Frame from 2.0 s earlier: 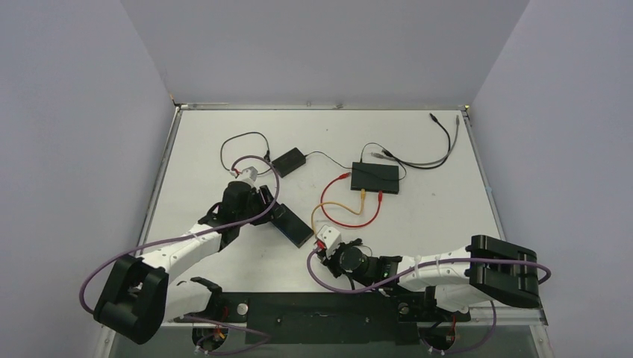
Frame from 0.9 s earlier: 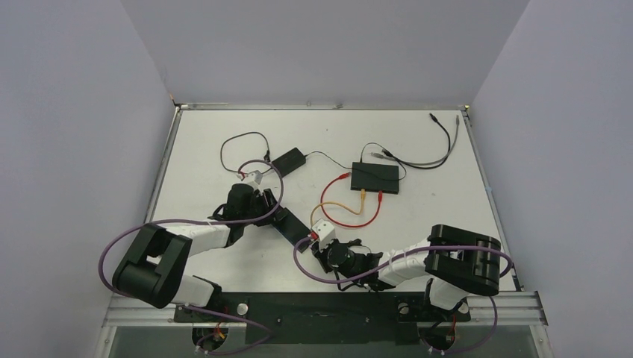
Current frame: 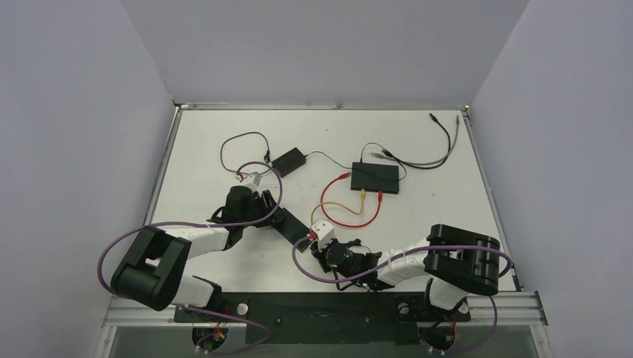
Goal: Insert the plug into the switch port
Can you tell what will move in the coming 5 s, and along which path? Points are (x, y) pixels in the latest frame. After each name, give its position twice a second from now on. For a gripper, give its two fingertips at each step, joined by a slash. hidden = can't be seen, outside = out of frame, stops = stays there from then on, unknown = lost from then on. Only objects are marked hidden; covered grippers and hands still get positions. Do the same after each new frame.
small black network switch: (294, 229) (294, 229) (294, 229) (295, 230) (296, 232) (298, 234) (301, 240) (306, 247) stops
robot's left gripper: (278, 215)/(286, 214) (279, 216)/(287, 214) (279, 215)/(286, 214) (280, 217)/(288, 215) (280, 219)/(287, 218) (280, 221)/(287, 220) (283, 239)/(289, 239) (285, 255)/(292, 254) (282, 247)/(291, 247) (289, 234)/(299, 234) (295, 241)/(304, 242)
robot's right gripper: (313, 250)/(313, 250) (313, 250)/(313, 250) (313, 248)/(313, 248) (316, 246)/(316, 246) (317, 245)/(317, 245) (317, 245)/(317, 245) (326, 239)/(328, 235) (328, 218)/(334, 210) (343, 242)/(349, 237) (334, 255)/(334, 255) (326, 253)/(326, 253)

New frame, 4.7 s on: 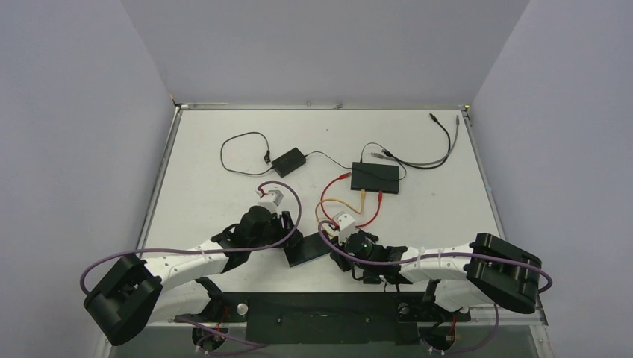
small black wall adapter with thin cord: (372, 274) (372, 274) (368, 269) (364, 263) stops
robot's left gripper: (293, 235)/(302, 235) (295, 245)/(304, 246) (289, 253)/(297, 254) (284, 254)/(293, 255) (278, 240)/(292, 242) (270, 222)/(289, 225) (265, 221)/(285, 223) (272, 224)/(292, 227) stops
robot's right gripper: (331, 255)/(331, 255) (324, 249)/(324, 249) (318, 243)/(318, 243) (346, 206)/(355, 202) (367, 171)/(387, 171) (362, 157)/(381, 159) (411, 146)/(426, 156) (418, 157)/(427, 167) (412, 156)/(418, 165) (412, 159)/(418, 167) (415, 160)/(421, 169)

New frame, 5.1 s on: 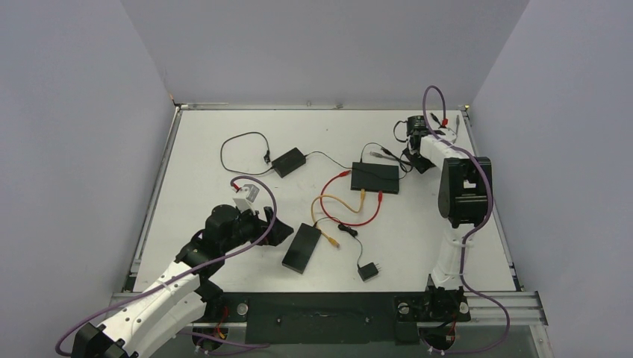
black ethernet cable: (425, 149) (425, 148) (422, 145) (422, 146) (422, 146) (422, 146) (421, 143) (418, 138) (418, 130) (416, 143) (408, 163)
grey ethernet cable: (426, 151) (426, 151) (422, 149) (423, 150) (423, 150) (423, 150) (421, 147) (416, 142) (407, 130) (396, 128) (416, 141)
robot's right gripper: (414, 160)/(421, 169) (415, 162)/(419, 167) (416, 161)/(416, 161) (413, 159)/(418, 163) (417, 149)/(430, 163) (417, 156)/(425, 166) (422, 159)/(422, 159) (423, 158)/(423, 158) (441, 134)/(441, 134) (431, 146)/(431, 146) (429, 175)/(429, 175)

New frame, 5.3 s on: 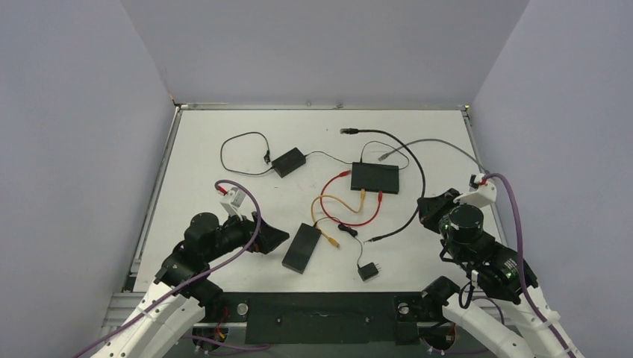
black ethernet cable: (400, 179) (364, 205) (346, 217) (342, 221) (342, 223) (344, 231) (350, 250) (353, 265) (356, 277) stops
robot's left gripper: (272, 230)/(288, 234) (271, 229)/(287, 233) (266, 223)/(282, 228) (266, 223)/(282, 227) (273, 226)/(278, 228) (281, 231)/(281, 231) (291, 241)/(291, 241) (301, 256)/(301, 256) (300, 258)/(300, 259) (298, 257)/(300, 262) (301, 247)/(305, 256)
robot's right gripper: (419, 200)/(419, 200) (390, 219)/(390, 219) (373, 219)/(373, 219) (368, 221)/(368, 221) (368, 221)/(368, 221) (367, 222)/(370, 221) (350, 205)/(361, 199) (312, 228)/(315, 217) (310, 259)/(309, 251) (309, 258)/(309, 258) (326, 245)/(326, 245)

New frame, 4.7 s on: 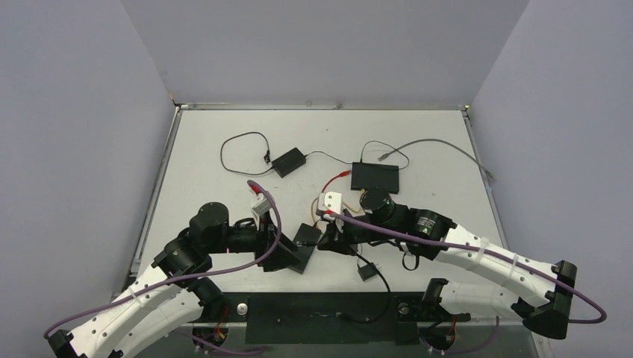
black ethernet cable: (359, 279) (357, 275) (352, 270) (348, 268) (343, 268) (335, 271) (328, 273) (320, 271) (319, 269) (319, 264) (318, 262)
robot's left gripper: (298, 250)/(302, 260) (304, 240)/(307, 246) (304, 243)/(305, 245) (303, 243)/(304, 244) (304, 244)/(304, 244) (303, 246)/(303, 247) (300, 246)/(300, 247) (293, 244)/(293, 245) stops
robot's right gripper: (318, 246)/(318, 246) (328, 245)/(328, 245) (324, 241)/(324, 241) (317, 243)/(317, 243) (315, 244)/(315, 244) (322, 243)/(325, 231) (315, 246)/(320, 225) (308, 239)/(317, 213) (301, 251)/(305, 226) (298, 257)/(297, 239) (296, 254)/(295, 242)

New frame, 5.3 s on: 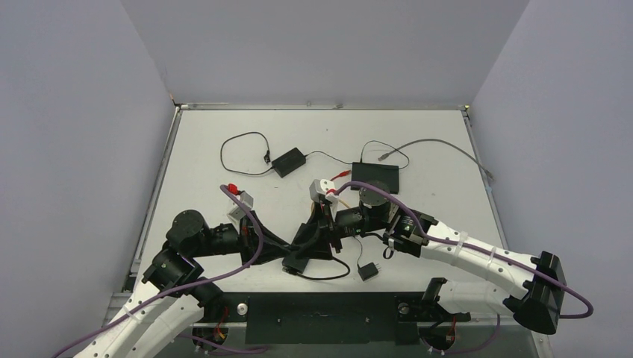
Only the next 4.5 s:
black ethernet cable: (318, 262) (318, 262) (329, 269) (336, 316) (339, 328) (343, 333) (352, 329) (346, 325) (343, 326) (343, 328)
robot's left gripper: (291, 249)/(291, 250) (291, 249)/(291, 250) (273, 227)/(279, 237) (265, 218)/(274, 225) (279, 216)/(288, 220) (279, 227)/(288, 228) (278, 237)/(288, 237) (282, 245)/(291, 244) (285, 248)/(294, 248) (286, 252)/(294, 251)
robot's right gripper: (296, 254)/(295, 245) (295, 251)/(295, 250) (303, 261)/(303, 260) (311, 318)/(310, 317) (310, 303)/(310, 302) (321, 275)/(322, 275) (329, 272)/(329, 272) (319, 274)/(319, 273) (313, 275)/(314, 274) (310, 275)/(310, 274)

